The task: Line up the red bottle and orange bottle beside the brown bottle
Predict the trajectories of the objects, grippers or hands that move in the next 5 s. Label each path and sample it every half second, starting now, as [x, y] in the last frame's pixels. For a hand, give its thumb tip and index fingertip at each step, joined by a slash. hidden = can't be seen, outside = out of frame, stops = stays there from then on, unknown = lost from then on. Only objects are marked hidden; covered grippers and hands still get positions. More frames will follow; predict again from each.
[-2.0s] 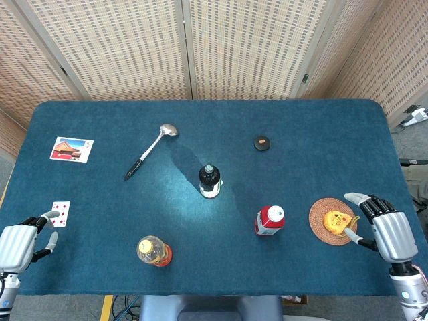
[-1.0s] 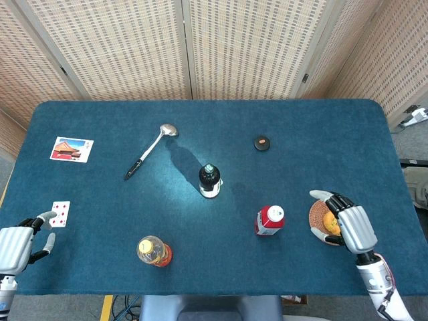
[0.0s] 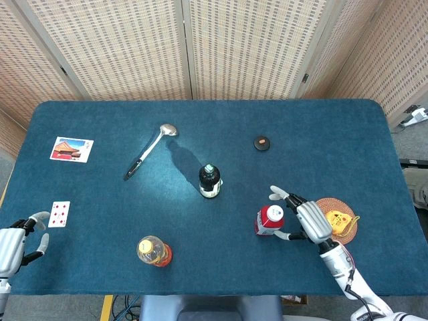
red bottle with white cap: [269, 221] [267, 218] [266, 216] [270, 199] [271, 181] [266, 174] [259, 174] stops
right robot hand: [275, 232]/[272, 187] [267, 231]/[262, 191] [264, 229]/[260, 200] [268, 212]/[266, 183] [268, 194]/[268, 165] [264, 187]/[263, 159] [258, 186]/[256, 159] [256, 189]/[255, 158] [261, 188]/[261, 146] [280, 189]/[276, 160] [325, 207]/[316, 195]

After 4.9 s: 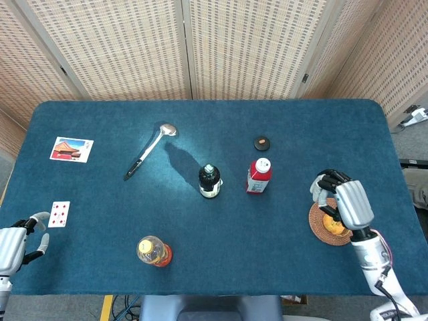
orange bottle with yellow cap: [154, 251] [154, 251] [154, 251] [154, 251] [154, 251] [154, 251] [154, 251] [154, 251] [154, 251] [153, 250] [149, 244]
left robot hand: [47, 234]/[49, 214] [53, 237]/[56, 217] [77, 264]/[74, 218] [100, 274]/[101, 224] [123, 273]/[127, 224] [139, 272]/[145, 223] [152, 272]/[159, 223] [159, 268]/[165, 222] [161, 264]/[165, 227] [160, 262]/[161, 234] [158, 255]/[158, 228]
right robot hand: [320, 203]/[312, 191] [344, 224]/[331, 211] [349, 227]/[344, 206] [356, 228]/[351, 205] stops

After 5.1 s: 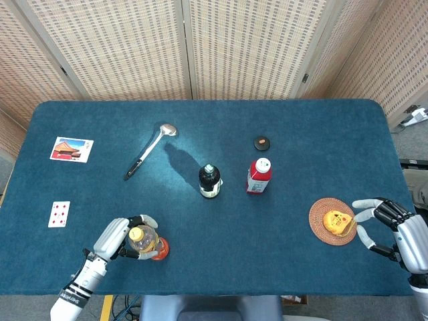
orange bottle with yellow cap: [148, 242] [145, 229] [147, 208] [153, 193] [153, 185] [152, 185] [152, 184] stops
left robot hand: [157, 253]/[157, 226] [156, 239]/[153, 215] [159, 219]/[155, 195] [165, 203]/[162, 180] [165, 195]/[162, 173] [165, 193]/[162, 165] [162, 193]/[153, 149] [159, 194]/[150, 150] [152, 198]/[143, 154] [138, 204]/[131, 159] [108, 217]/[102, 173]
right robot hand: [358, 226]/[353, 204] [358, 226]/[353, 204] [361, 225]/[356, 203] [366, 224]/[361, 201] [366, 223]/[362, 201] [361, 225]/[356, 202] [359, 226]/[355, 203] [360, 226]/[356, 204] [363, 225]/[360, 203] [366, 221]/[364, 200] [370, 218]/[369, 197]

